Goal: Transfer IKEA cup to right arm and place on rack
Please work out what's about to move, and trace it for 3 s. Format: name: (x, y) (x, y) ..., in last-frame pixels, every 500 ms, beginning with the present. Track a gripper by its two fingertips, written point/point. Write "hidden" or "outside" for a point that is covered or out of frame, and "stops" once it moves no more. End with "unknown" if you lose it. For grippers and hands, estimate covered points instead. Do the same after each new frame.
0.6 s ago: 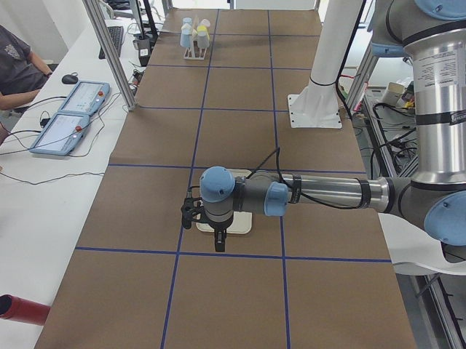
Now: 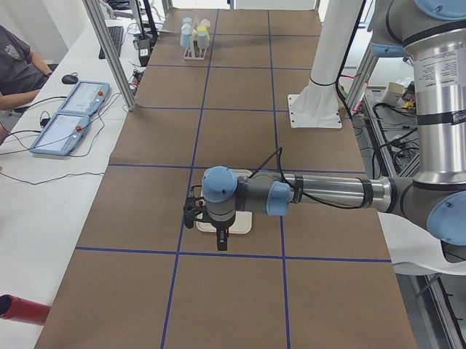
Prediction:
robot's left gripper: (223, 245)/(224, 219) (222, 241)/(224, 215) (223, 242)/(224, 217) (219, 238)/(222, 213) (218, 234)/(220, 209) stops

